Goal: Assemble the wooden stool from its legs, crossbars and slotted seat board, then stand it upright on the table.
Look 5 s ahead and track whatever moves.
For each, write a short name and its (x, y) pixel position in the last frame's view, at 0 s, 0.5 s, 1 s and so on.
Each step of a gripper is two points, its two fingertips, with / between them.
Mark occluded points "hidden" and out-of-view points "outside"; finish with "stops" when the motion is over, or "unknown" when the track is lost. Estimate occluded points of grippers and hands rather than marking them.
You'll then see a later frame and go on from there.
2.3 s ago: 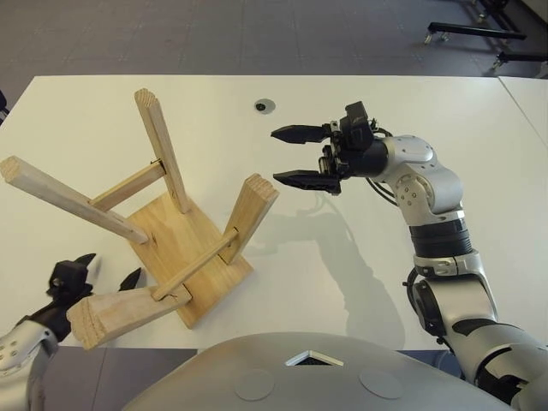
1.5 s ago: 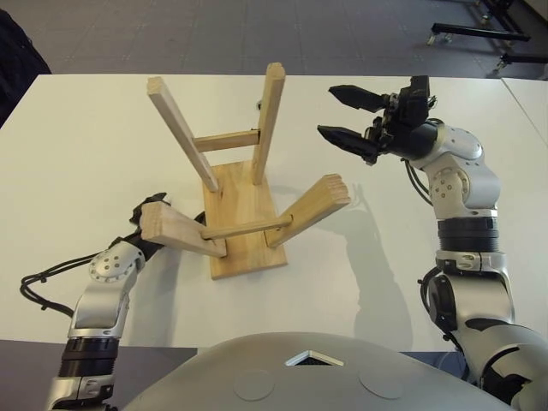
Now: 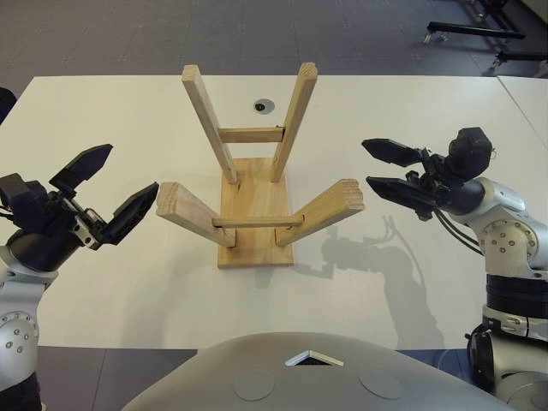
wooden stool: (255, 185) (256, 185) (258, 186) (260, 187) (265, 188) (270, 186) (275, 185) (276, 184) stops
left gripper: (112, 145)/(158, 182) (121, 149)/(163, 191) (129, 150)/(168, 195) (137, 158)/(173, 205) (142, 153)/(175, 200) (120, 141)/(163, 179) (98, 128)/(152, 158) (161, 116)/(204, 151) (199, 101)/(235, 140) (157, 81)/(201, 112) (177, 63)/(223, 94)
right gripper: (361, 143)/(366, 178) (355, 150)/(361, 187) (349, 155)/(357, 196) (347, 160)/(356, 200) (353, 154)/(362, 193) (378, 131)/(384, 170) (403, 108)/(405, 146) (360, 121)/(375, 180) (345, 105)/(382, 173) (422, 0)/(510, 33) (431, 0)/(521, 9)

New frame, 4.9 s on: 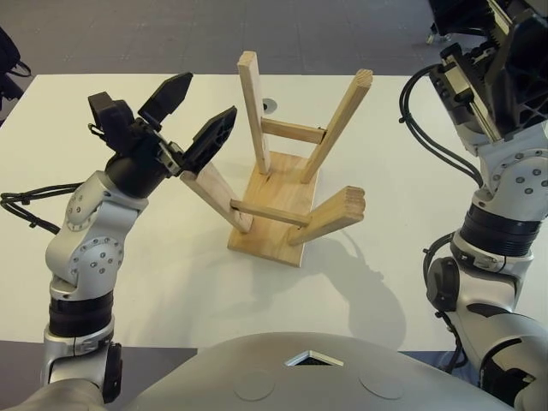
wooden stool: (276, 179) (273, 182) (273, 182) (257, 195) (244, 200) (235, 204) (240, 205) (245, 206) (249, 211) (254, 231) (253, 237)
left gripper: (192, 73)/(235, 106) (116, 23)/(176, 47) (30, 0)/(101, 0) (27, 98)/(72, 104) (70, 145)/(113, 160) (112, 186)/(152, 209) (143, 209)/(178, 232) (175, 233)/(204, 254) (195, 244)/(218, 266) (200, 253)/(215, 275) (201, 229)/(211, 261)
right gripper: (432, 0)/(531, 10) (424, 0)/(479, 2) (409, 28)/(376, 47) (339, 136)/(344, 169) (331, 172)/(334, 208) (323, 202)/(324, 240) (317, 212)/(315, 244) (310, 221)/(307, 249) (309, 227)/(305, 250) (319, 230)/(319, 247) (310, 215)/(307, 224)

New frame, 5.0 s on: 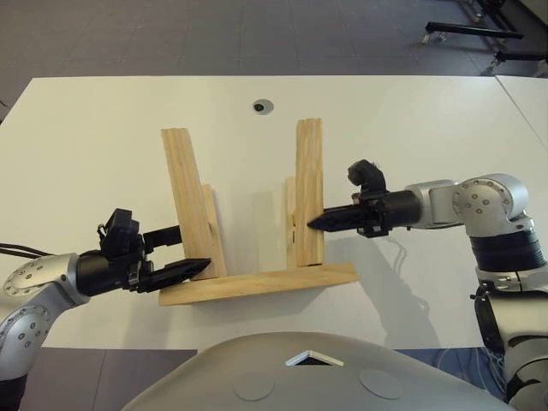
wooden stool: (253, 237) (250, 232) (252, 232) (257, 225) (273, 199) (274, 199) (272, 194) (277, 187) (278, 185) (277, 185) (267, 183)
left gripper: (201, 229)/(211, 261) (130, 192)/(154, 233) (136, 275)/(153, 326) (195, 257)/(217, 306) (205, 223)/(230, 265) (208, 226)/(231, 268) (198, 216)/(221, 257) (199, 204)/(225, 243) stops
right gripper: (310, 215)/(307, 224) (348, 176)/(354, 182) (359, 199)/(367, 231) (361, 208)/(372, 240) (358, 193)/(368, 225) (354, 206)/(366, 235) (391, 116)/(369, 135) (393, 118)/(364, 124) (371, 167)/(350, 184) (349, 212)/(339, 240) (340, 223)/(335, 251)

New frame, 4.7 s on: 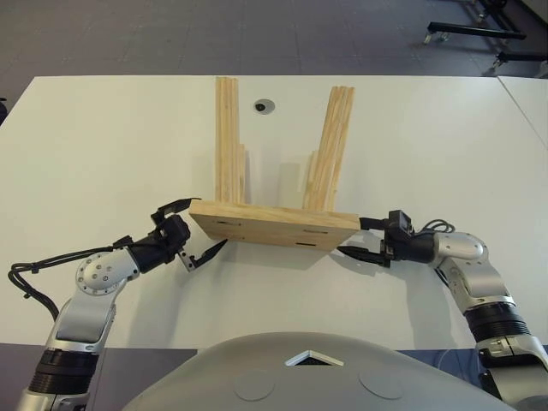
wooden stool: (277, 185) (261, 182) (257, 185) (254, 187) (254, 187) (258, 189) (263, 193) (266, 190) (266, 176) (266, 163) (205, 115)
left gripper: (202, 199)/(228, 239) (197, 201)/(228, 241) (194, 202)/(227, 243) (191, 202)/(227, 244) (192, 202)/(228, 244) (195, 204)/(228, 244) (197, 216)/(220, 246) (194, 210)/(208, 227) (184, 175)/(191, 178) (173, 140)/(175, 129) (164, 136)/(164, 126)
right gripper: (344, 221)/(337, 247) (337, 225)/(334, 253) (326, 223)/(325, 252) (320, 227)/(320, 258) (318, 232)/(314, 262) (317, 225)/(307, 254) (329, 224)/(321, 250) (340, 218)/(338, 236) (348, 207)/(362, 206) (356, 196)/(386, 176) (350, 184)/(386, 164)

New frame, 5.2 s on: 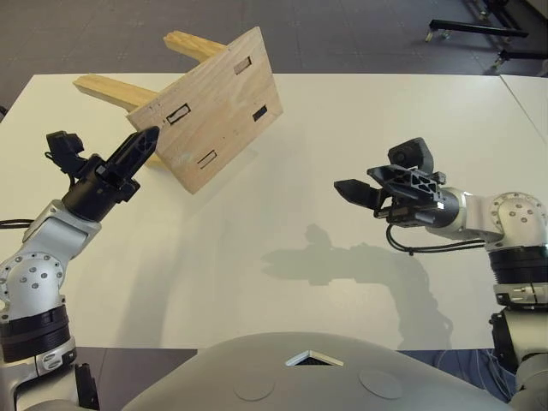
wooden stool: (196, 113) (192, 88) (174, 76) (144, 70) (131, 66) (129, 67) (131, 66) (134, 66) (163, 71) (219, 88) (257, 103)
left gripper: (158, 137)/(158, 127) (141, 93)/(138, 78) (112, 82)/(103, 62) (111, 122)/(98, 97) (113, 141)/(105, 121) (115, 126)/(133, 122) (130, 142)/(152, 139) (148, 140)/(171, 139) (176, 138)/(195, 139) (207, 160)/(222, 165) (224, 183)/(234, 194)
right gripper: (334, 183)/(366, 171) (334, 161)/(340, 145) (332, 150)/(327, 133) (332, 144)/(327, 127) (324, 144)/(318, 126) (314, 144)/(307, 126) (311, 149)/(304, 131) (308, 150)/(302, 132) (306, 141)/(300, 123) (392, 54)/(405, 47) (446, 0)/(471, 0)

